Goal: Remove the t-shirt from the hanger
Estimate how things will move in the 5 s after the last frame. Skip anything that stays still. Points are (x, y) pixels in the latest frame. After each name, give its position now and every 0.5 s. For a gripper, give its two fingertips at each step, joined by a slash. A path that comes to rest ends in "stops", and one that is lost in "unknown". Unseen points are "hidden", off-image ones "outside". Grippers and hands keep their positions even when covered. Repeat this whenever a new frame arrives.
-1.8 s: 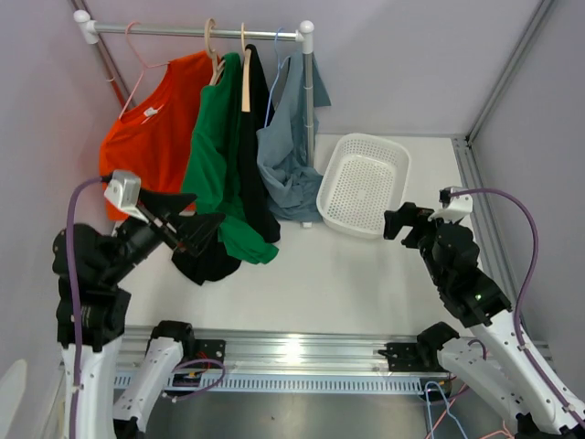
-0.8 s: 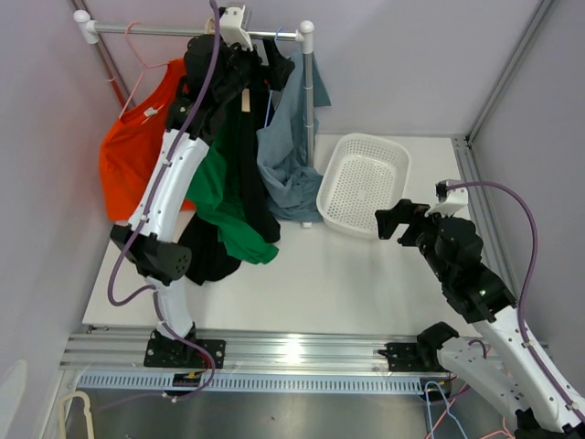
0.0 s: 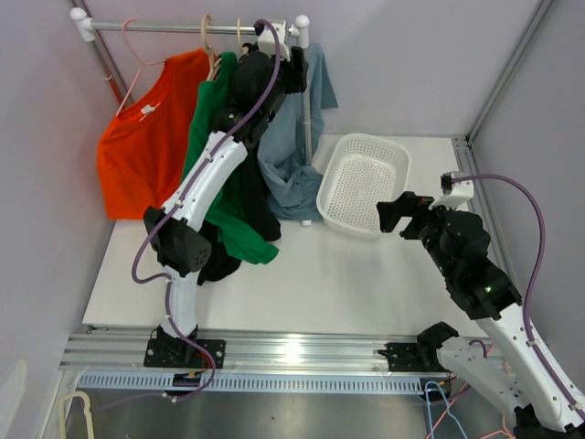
grey-blue t-shirt: (293, 146) (292, 151) (290, 150) (288, 146) (279, 158) (269, 175) (264, 205) (272, 234) (292, 230) (324, 155) (341, 106)
light blue wire hanger: (285, 84) (283, 87) (281, 86) (274, 81) (255, 105) (236, 140) (232, 160) (211, 203) (195, 288) (208, 300) (219, 291)
black t-shirt: (236, 183) (232, 183) (233, 183) (234, 183) (232, 182) (231, 181) (231, 178) (233, 174) (237, 169) stops
robot's left gripper: (284, 62)/(304, 64) (265, 70)/(295, 75) (273, 55)/(294, 57) (283, 62)/(283, 62) (249, 54)/(249, 54) (230, 130)/(230, 130) (229, 139)/(229, 139) (239, 145)/(239, 145) (202, 254)/(202, 254) (217, 271)/(217, 271) (231, 264)/(231, 264)
robot's right gripper: (379, 203)/(412, 205) (376, 204)/(408, 205) (378, 202)/(411, 203) (376, 200)/(409, 201) (351, 217)/(380, 209) (265, 272)/(284, 241) (241, 270)/(241, 270) (271, 290)/(271, 290) (311, 212)/(311, 212) (355, 61)/(355, 61) (370, 29)/(371, 29)

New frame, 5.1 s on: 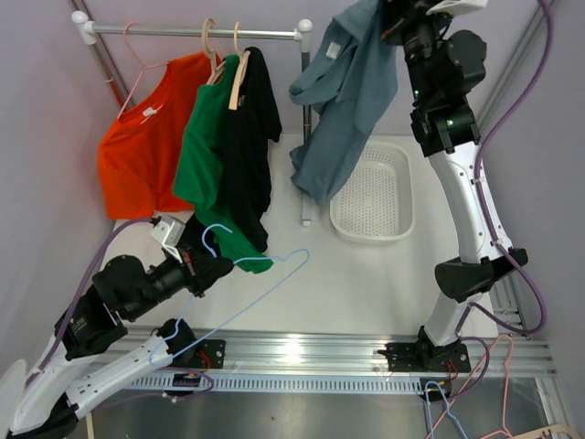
grey-blue t-shirt: (345, 95) (393, 146) (376, 199) stops
light blue wire hanger: (221, 287) (225, 282) (234, 208) (247, 152) (259, 118) (266, 104) (269, 95) (268, 94) (288, 90) (274, 93) (272, 93)
robot's left gripper: (232, 260)/(232, 260) (235, 254)/(235, 254) (246, 169)/(246, 169) (253, 118)/(253, 118) (259, 81)/(259, 81) (272, 58)/(272, 58) (276, 62)/(276, 62) (259, 81)/(281, 81) (226, 36)/(252, 35) (225, 68)/(250, 67) (231, 69)/(239, 69)
robot's right gripper: outside (419, 28)/(420, 28) (367, 189)/(386, 193) (396, 153)/(431, 164) (391, 166)/(427, 174) (387, 166)/(423, 172) (390, 167)/(426, 172) (382, 172)/(417, 176) stops

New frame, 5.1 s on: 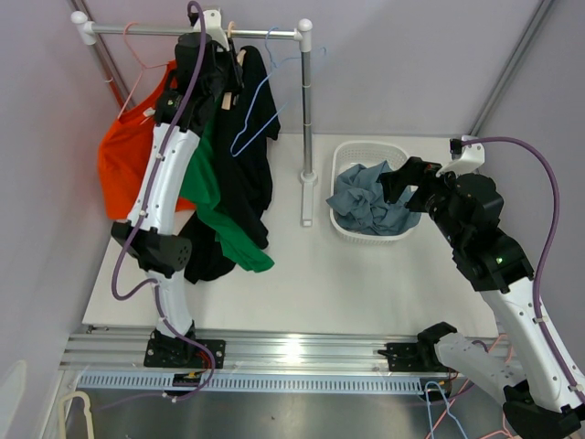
light blue wire hanger: (272, 92) (273, 95) (281, 97) (286, 98) (283, 98) (273, 98) (280, 99) (286, 100) (289, 99) (291, 95) (271, 99)
black t-shirt: (236, 170) (233, 169) (226, 176) (229, 203) (234, 220) (233, 227) (236, 238) (248, 240) (264, 228) (287, 212) (330, 151)
peach small-hook hanger: (236, 71) (230, 71) (218, 86) (219, 129) (209, 158) (212, 167) (219, 175) (216, 201) (207, 229) (190, 237) (193, 175)
green t-shirt: (213, 171) (213, 171) (213, 171) (217, 167) (224, 158) (226, 155) (225, 158) (220, 159) (213, 157) (215, 158) (236, 162)
robot's left gripper: (232, 70)/(240, 69) (235, 70)/(237, 70) (216, 69)/(217, 69) (227, 129)/(228, 129) (212, 153)/(214, 153) (211, 165)/(213, 165) (235, 132)/(236, 132) (216, 200)/(217, 200) (202, 222)/(203, 222) (180, 236)/(181, 237) (224, 143)/(224, 143)
robot's right gripper: (383, 174)/(417, 179) (379, 175)/(413, 178) (360, 187)/(392, 185) (271, 285)/(284, 248) (215, 306)/(226, 265) (200, 283)/(201, 278) (190, 335)/(190, 335) (228, 277)/(228, 277) (267, 197)/(267, 197) (290, 181)/(291, 181) (347, 66)/(347, 66)

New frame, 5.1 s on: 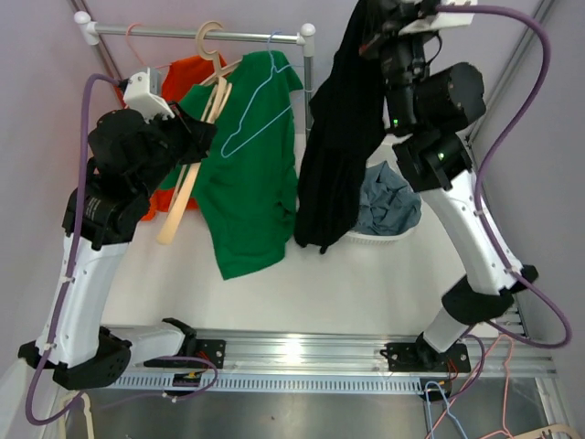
light blue wire hanger: (266, 100) (271, 95) (281, 98) (285, 99) (279, 98) (275, 95) (277, 92) (276, 93) (274, 94) (285, 96) (285, 96)
black t-shirt: (342, 134) (373, 142) (368, 178) (359, 191) stops
peach small-hook hanger: (194, 157) (197, 154) (206, 132) (220, 117) (224, 115) (237, 98) (248, 88) (253, 88) (258, 93) stops
robot's left gripper: (213, 127)/(213, 127) (214, 125)/(215, 125) (224, 104)/(225, 104) (239, 81)/(240, 80) (239, 89)/(240, 89) (248, 71)/(248, 70) (255, 56)/(255, 56) (256, 73)/(260, 67) (227, 61)/(239, 48) (181, 67)/(214, 61) (190, 63)/(223, 66)
robot's right gripper: outside outside (375, 169)/(375, 169) (354, 218)/(354, 218) (360, 185)/(373, 190) (362, 170)/(393, 180) (360, 170)/(393, 176) (362, 173)/(395, 179) (357, 179)/(389, 184) (353, 182)/(386, 186) (353, 178)/(386, 181)

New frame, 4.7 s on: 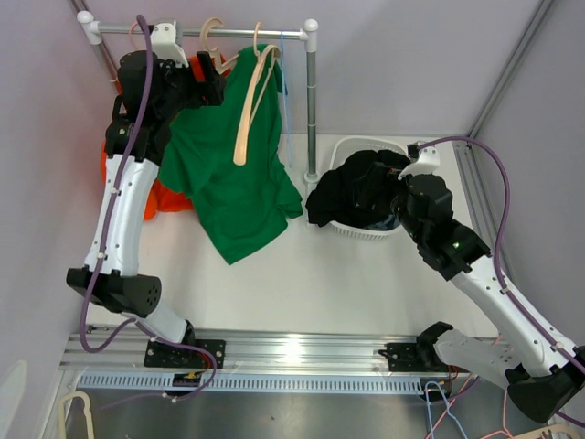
peach small-hook hanger: (257, 95) (264, 94) (262, 93) (258, 92) (256, 91) (254, 91) (257, 91) (262, 90) (268, 89) stops
green t-shirt: (231, 157) (233, 157) (238, 157) (233, 162) (226, 186) (225, 220) (234, 256) (239, 264) (251, 264) (265, 261) (302, 216)
beige wide-hook hanger: (218, 75) (218, 75) (221, 74) (206, 77) (185, 111) (183, 150) (195, 176) (190, 197) (184, 237) (183, 267) (202, 224)
robot's left gripper: (190, 80)/(223, 80) (196, 52)/(226, 54) (222, 60)/(222, 60) (203, 44)/(203, 44) (183, 115)/(183, 115) (169, 147)/(169, 147) (195, 140)/(195, 140) (190, 170)/(190, 170) (178, 224)/(178, 224) (175, 235)/(175, 235) (201, 182)/(201, 182)
robot's right gripper: (353, 182)/(386, 185) (353, 170)/(387, 172) (350, 169)/(383, 171) (344, 171)/(377, 171) (259, 238)/(284, 211) (191, 266)/(200, 250) (194, 318)/(194, 318) (206, 284)/(207, 284) (236, 225)/(236, 225) (268, 227)/(268, 227) (350, 143)/(350, 143)

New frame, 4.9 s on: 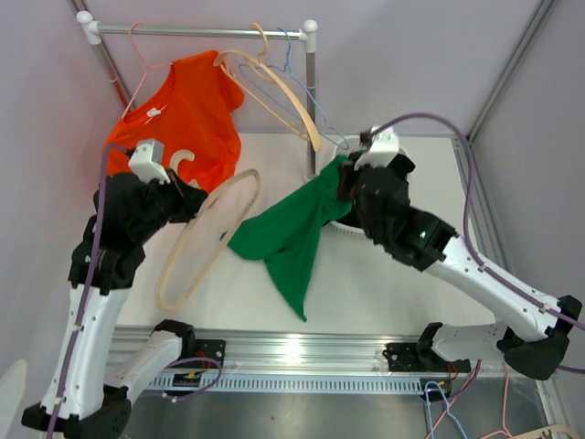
light blue wire hanger: (294, 95) (290, 94) (289, 94) (289, 94) (287, 95) (289, 95) (283, 96) stops
peach small-hook hanger: (270, 90) (272, 89) (272, 89) (272, 89) (273, 90) (263, 93) (262, 94) (262, 93) (261, 92) (257, 89) (257, 89)
green t-shirt: (291, 230) (365, 142) (363, 174) (364, 194) stops
beige wide-hook hanger: (205, 230) (184, 183) (182, 158) (186, 118) (202, 93) (214, 89) (230, 94) stops
robot's left gripper: (204, 192)/(204, 192) (174, 149)/(174, 149) (167, 133)/(167, 133) (176, 84)/(176, 84) (199, 52)/(199, 52) (212, 54)/(212, 54) (243, 65)/(243, 65) (188, 78)/(223, 83) (123, 87)/(159, 79) (125, 76)/(157, 68) (149, 64)/(152, 63)
robot's right gripper: (342, 165)/(342, 165) outside (381, 89)/(381, 89) (367, 200)/(368, 200) (369, 164)/(401, 175) (386, 134)/(422, 144) (382, 149)/(417, 157) (373, 154)/(407, 161) (367, 148)/(402, 154) (359, 143)/(393, 147) (359, 141)/(393, 145)

